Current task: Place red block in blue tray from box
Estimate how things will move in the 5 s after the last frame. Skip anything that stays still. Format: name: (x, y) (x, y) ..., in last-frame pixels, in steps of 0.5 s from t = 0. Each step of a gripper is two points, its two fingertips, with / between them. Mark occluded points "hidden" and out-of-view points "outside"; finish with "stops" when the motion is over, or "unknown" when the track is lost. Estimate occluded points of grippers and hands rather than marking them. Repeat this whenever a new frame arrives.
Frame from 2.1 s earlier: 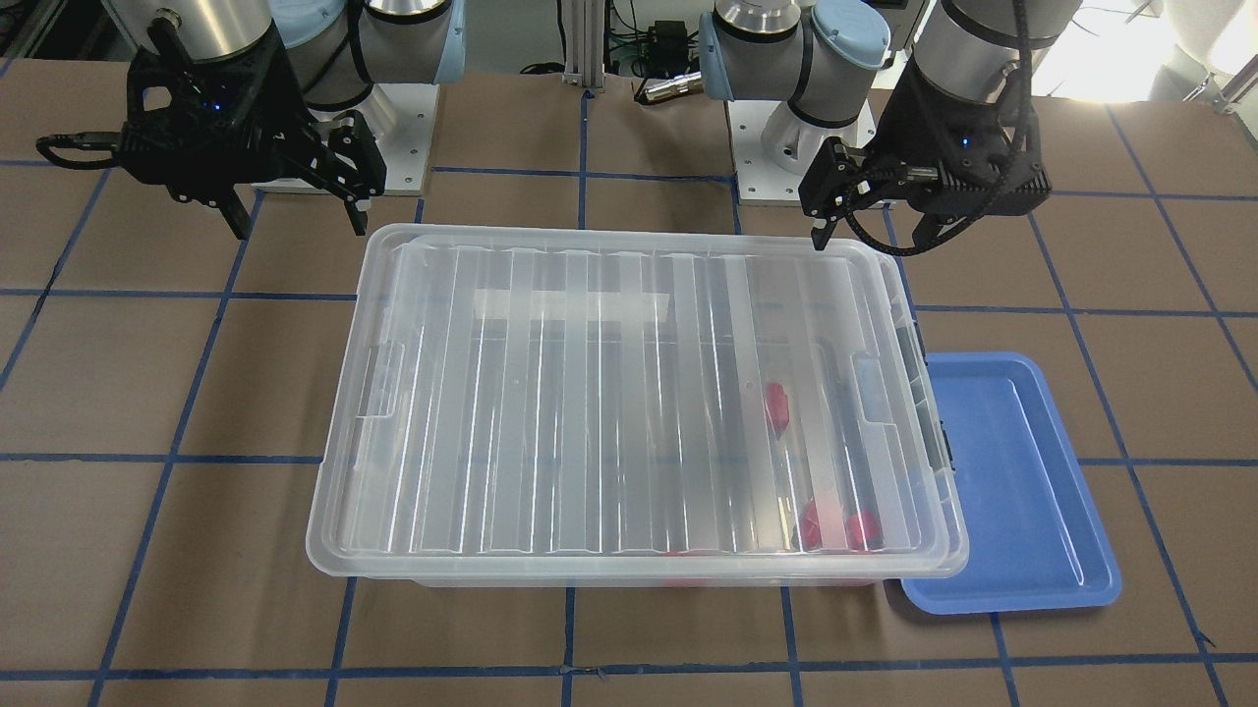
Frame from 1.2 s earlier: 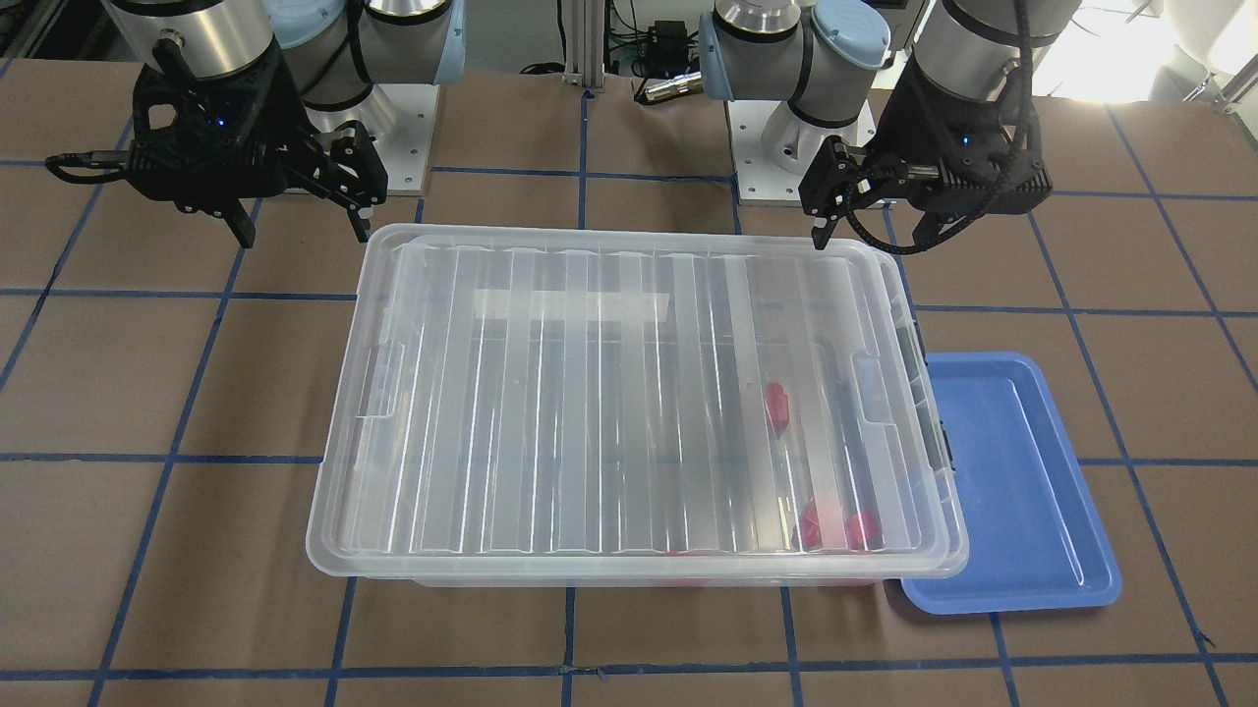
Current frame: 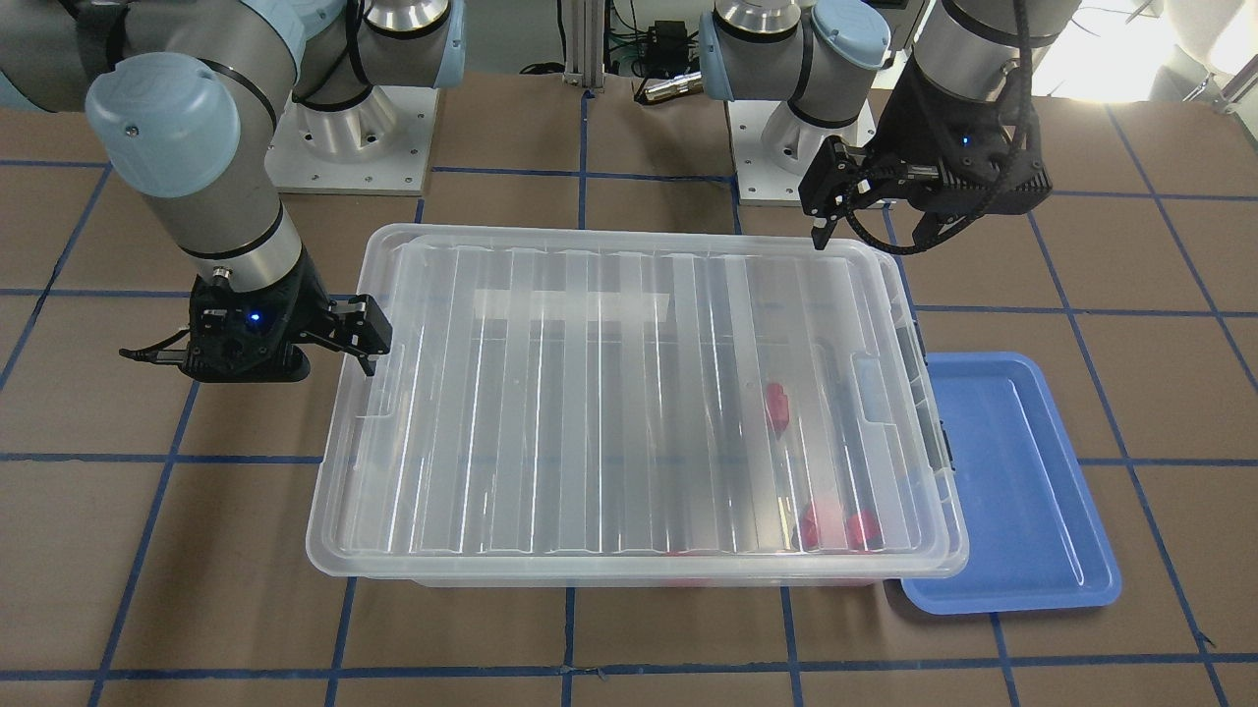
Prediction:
clear plastic lid: (633, 401) (585, 400) (537, 399) (490, 399) (461, 397) (433, 396) (419, 395) stops
robot's left gripper: (912, 246)/(820, 244) (912, 247)/(820, 245) (912, 246)/(820, 244) (913, 246)/(820, 244) (912, 246)/(820, 244) (913, 246)/(821, 244) (911, 244)/(820, 241) (885, 321)/(803, 313) (861, 349)/(788, 343) (843, 359)/(774, 358) (819, 372)/(751, 371)
robot's right gripper: (369, 367)/(280, 369) (338, 384)/(249, 382) (285, 388)/(193, 384) (221, 389)/(127, 382) (165, 386)/(71, 377) (150, 384)/(55, 374) (144, 333)/(38, 327) (272, 256)/(164, 251) (335, 254)/(231, 246) stops

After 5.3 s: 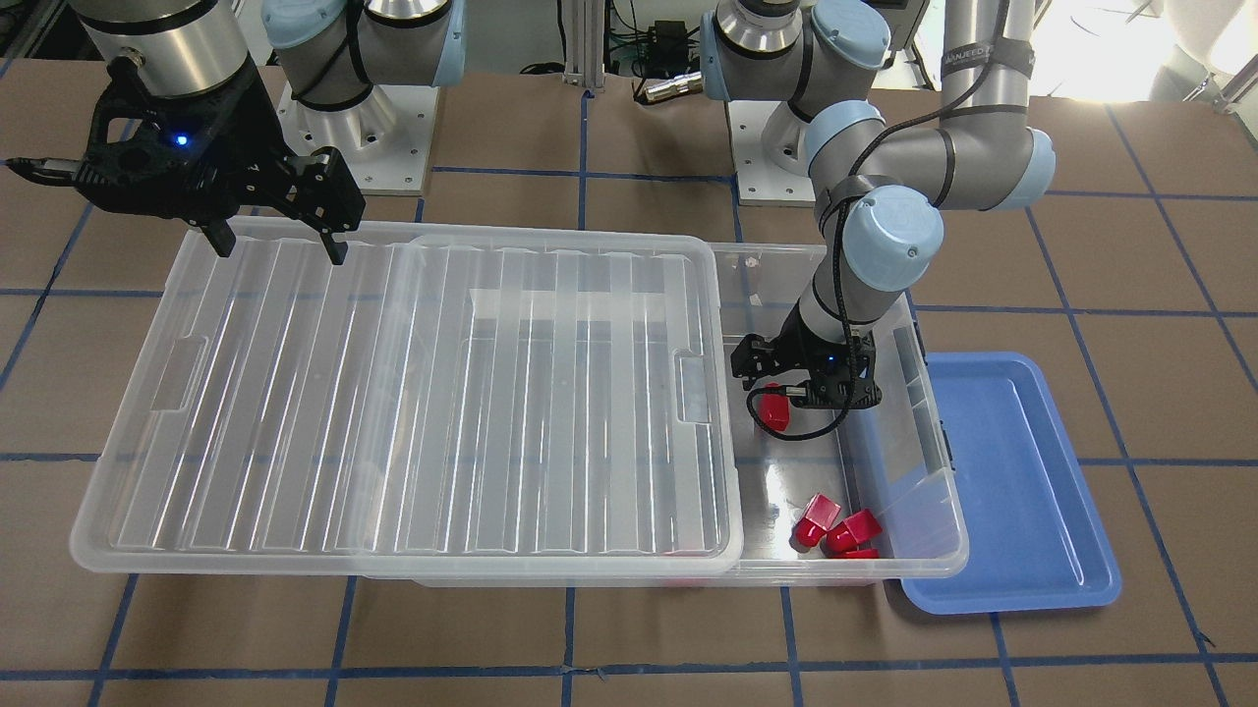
clear plastic lid: (419, 395) (419, 395) (419, 395) (419, 395) (419, 395) (419, 395) (419, 395) (419, 395) (440, 396) (467, 398) (524, 400)
red block: (774, 407) (777, 411) (781, 414) (797, 411) (904, 411) (1016, 412) (1029, 419) (1008, 428) (994, 437) (980, 445) (975, 448)
robot's left gripper: (814, 385)/(748, 384) (809, 411)/(746, 409) (787, 419)/(759, 419) (806, 415)/(780, 414) (889, 406)/(859, 406) (1035, 415)/(1006, 415) (1034, 437)/(1010, 437) (1006, 439)/(984, 438) (1047, 435)/(985, 431) (1087, 391)/(1002, 381) (1015, 347)/(920, 340)
robot's right gripper: (337, 257)/(234, 250) (336, 258)/(232, 250) (335, 257)/(231, 250) (334, 257)/(231, 250) (332, 257)/(229, 250) (218, 273)/(110, 268) (48, 280)/outside (95, 335)/(1, 340) (122, 352)/(34, 357) (163, 359)/(76, 365) (237, 366)/(152, 372)

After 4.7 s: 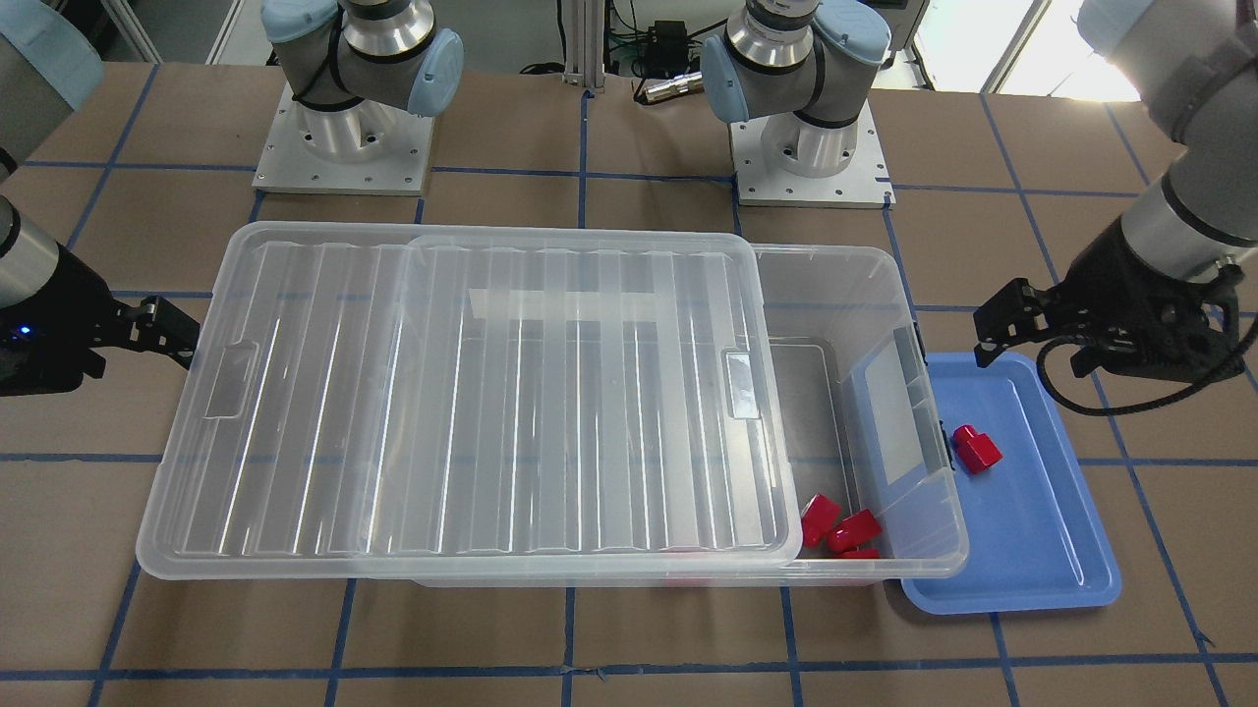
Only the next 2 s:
clear plastic lid: (478, 399) (556, 400) (613, 399) (633, 400) (637, 401)
robot's left gripper: (1069, 371)/(981, 362) (985, 334)/(890, 328) (930, 305)/(833, 298) (922, 283)/(823, 275) (923, 269)/(824, 261)
robot's right gripper: (191, 362)/(104, 368) (267, 367)/(182, 373) (329, 362)/(243, 370) (337, 367)/(250, 375) (320, 313)/(218, 320)

